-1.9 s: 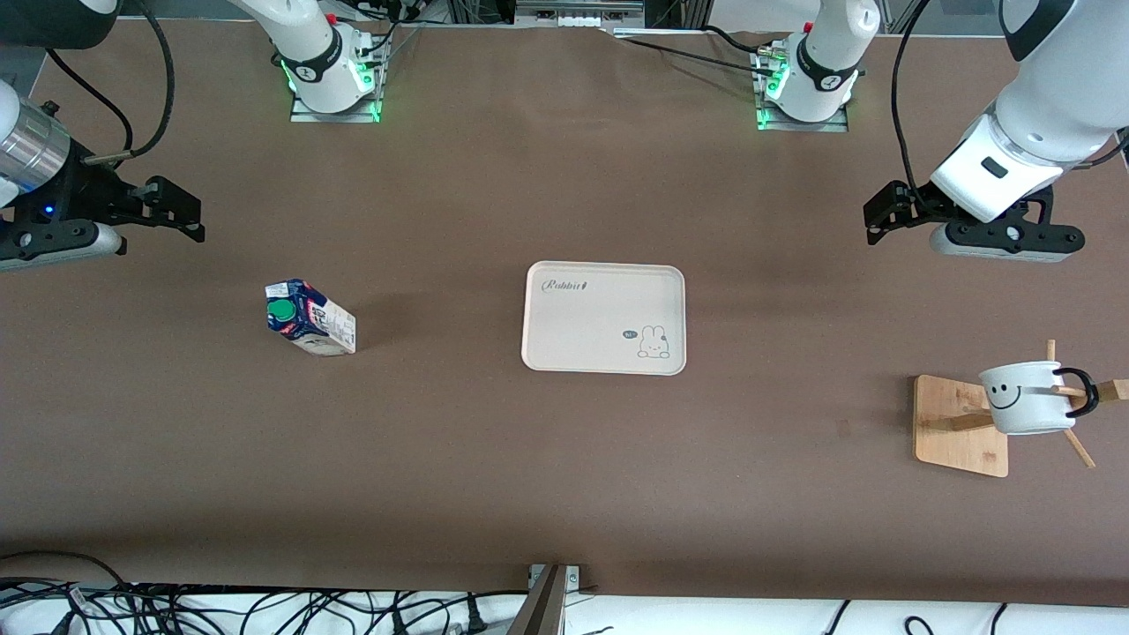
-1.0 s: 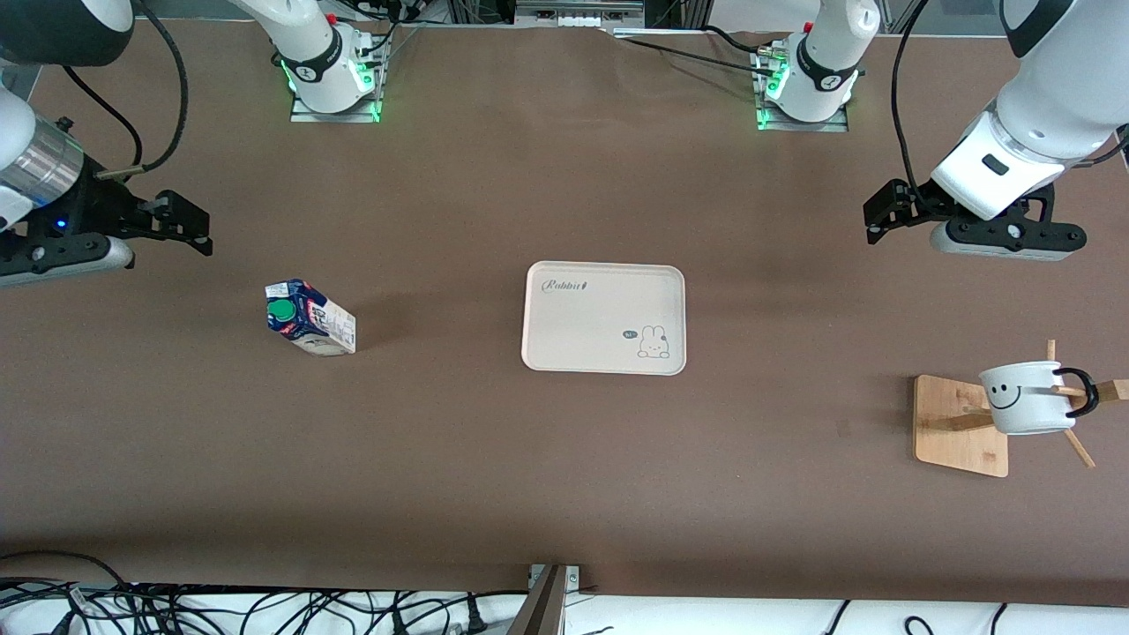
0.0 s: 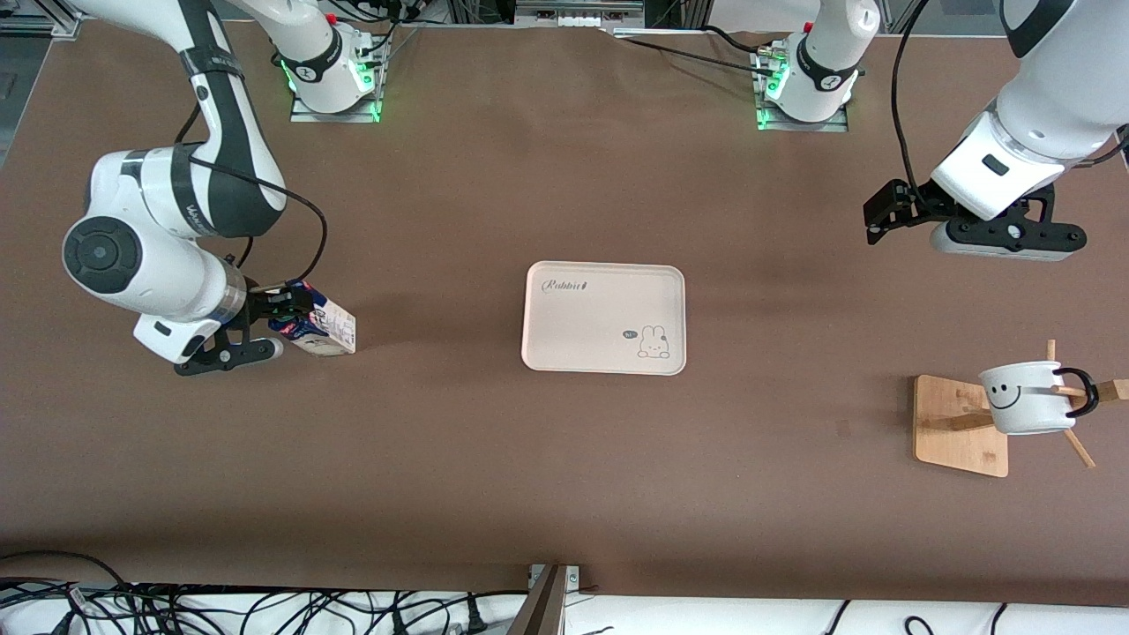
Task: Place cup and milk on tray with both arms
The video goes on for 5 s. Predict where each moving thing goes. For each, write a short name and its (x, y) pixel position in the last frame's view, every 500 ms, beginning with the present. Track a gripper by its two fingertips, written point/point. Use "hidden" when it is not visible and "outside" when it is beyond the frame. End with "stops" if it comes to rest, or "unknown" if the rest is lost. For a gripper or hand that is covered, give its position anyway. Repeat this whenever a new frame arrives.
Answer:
milk carton with green cap: (310, 317) (310, 317) (314, 321) (381, 317) (500, 298) (552, 291) stops
robot's left gripper: (871, 238)/(941, 244) (870, 238)/(941, 244) (869, 236)/(940, 242) (867, 236)/(937, 242) (867, 236)/(937, 242) (866, 236)/(937, 242) (866, 235)/(936, 241) (867, 232)/(937, 238) (855, 227)/(924, 229) (848, 256)/(916, 256) (867, 286)/(933, 272)
robot's right gripper: (247, 323)/(303, 312) (265, 315)/(315, 306) (282, 313)/(307, 309) (327, 309)/(352, 307) (482, 276)/(508, 275) (540, 272)/(565, 273) (534, 282)/(567, 284) (504, 282)/(560, 285) (317, 281)/(380, 284) (159, 207)/(225, 198) (156, 205)/(226, 195)

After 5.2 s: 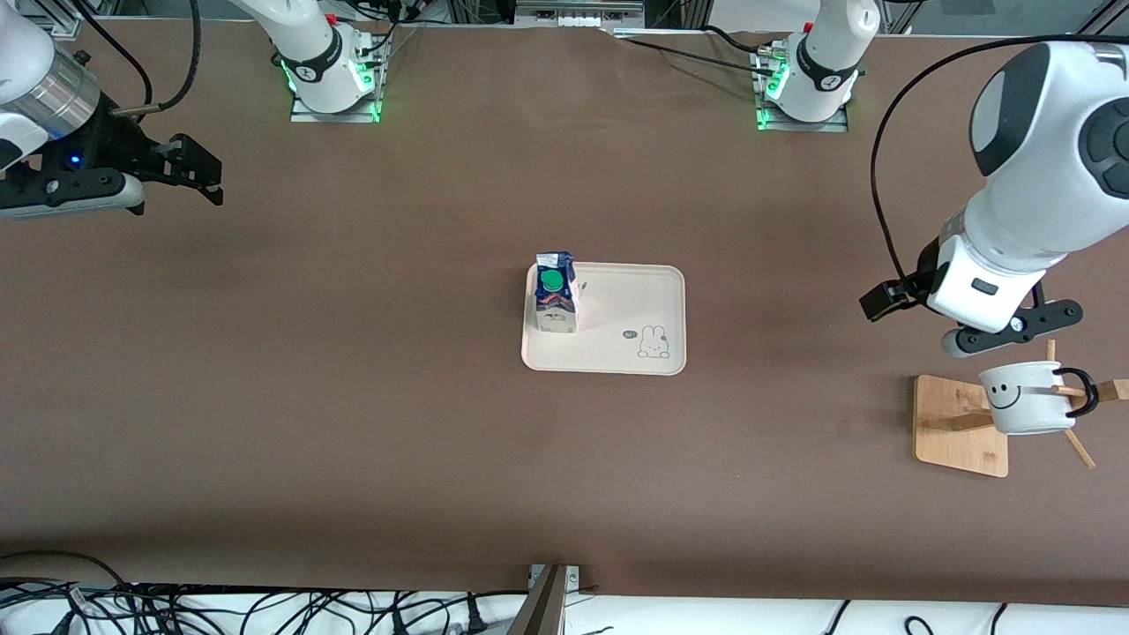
robot's left gripper: (871, 313)/(935, 294) (898, 340)/(953, 317) (943, 344)/(995, 320) (955, 350)/(1003, 327) (952, 351)/(997, 328) (971, 356)/(1014, 335) (976, 370)/(1013, 354) (983, 394)/(1017, 383) (990, 398)/(1009, 391) stops
robot's right gripper: (145, 209)/(217, 200) (150, 225)/(220, 217) (146, 229)/(218, 221) (147, 229)/(218, 221) (148, 231)/(220, 223) (148, 231)/(219, 223) (146, 231)/(218, 224) (143, 238)/(214, 231) stops

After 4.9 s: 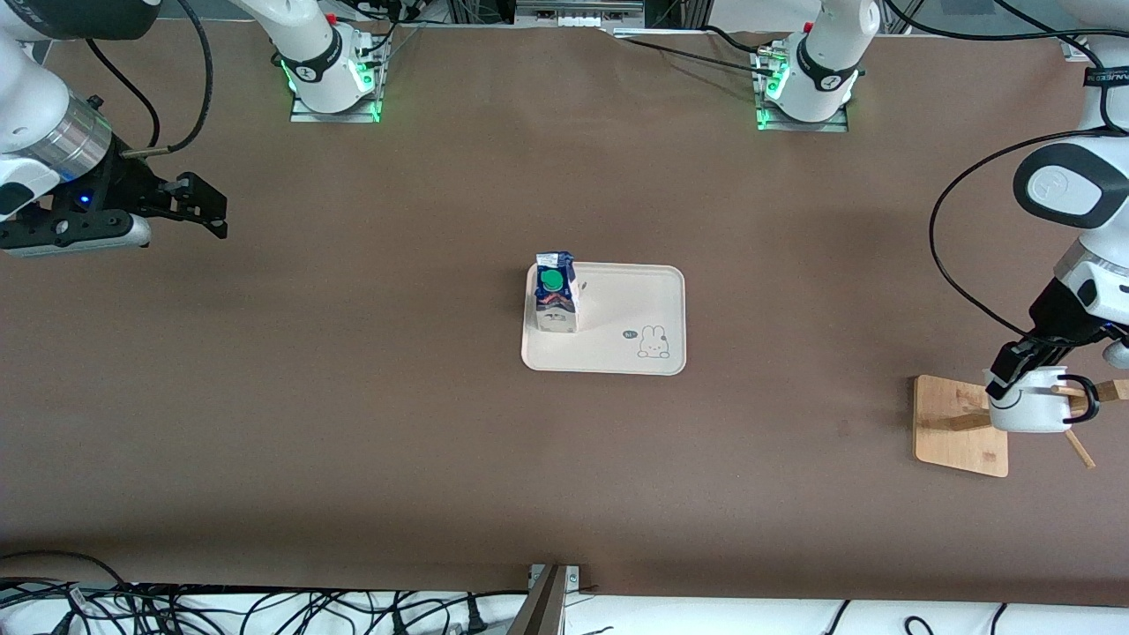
white smiley mug: (1036, 400) (1035, 402) (1028, 401) (1019, 402) (982, 395) (918, 371) (884, 335) (803, 284) (746, 296) hidden hidden
robot's left gripper: (993, 396)/(1012, 390) (997, 395)/(1004, 393) (992, 396)/(996, 394) (983, 395)/(987, 394) (946, 389)/(950, 388) (875, 352)/(880, 352) (863, 310)/(869, 311) (791, 247)/(796, 250) (722, 266)/(726, 268) (648, 270)/(653, 271) (626, 286)/(631, 287)
robot's right gripper: (150, 241)/(221, 233) (152, 244)/(222, 236) (151, 242)/(221, 235) (153, 238)/(222, 231) (150, 243)/(220, 236) (140, 255)/(211, 248) (113, 253)/(183, 251) (122, 246)/(191, 243) (139, 241)/(209, 236) stops

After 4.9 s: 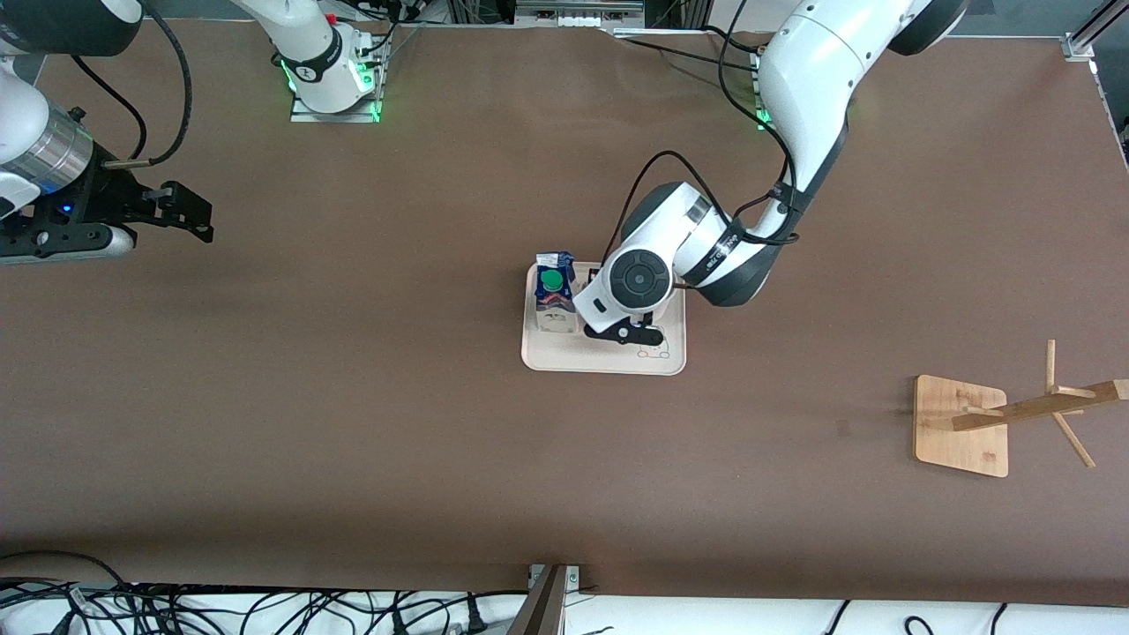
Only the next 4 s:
robot's left gripper: (622, 279)/(627, 280) (636, 299)/(640, 299) (626, 300)/(651, 300) (625, 300)/(672, 300) (688, 274)/(744, 280) (805, 258)/(868, 278) (899, 280)/(973, 298) (918, 266)/(990, 277) (931, 229)/(1000, 235)

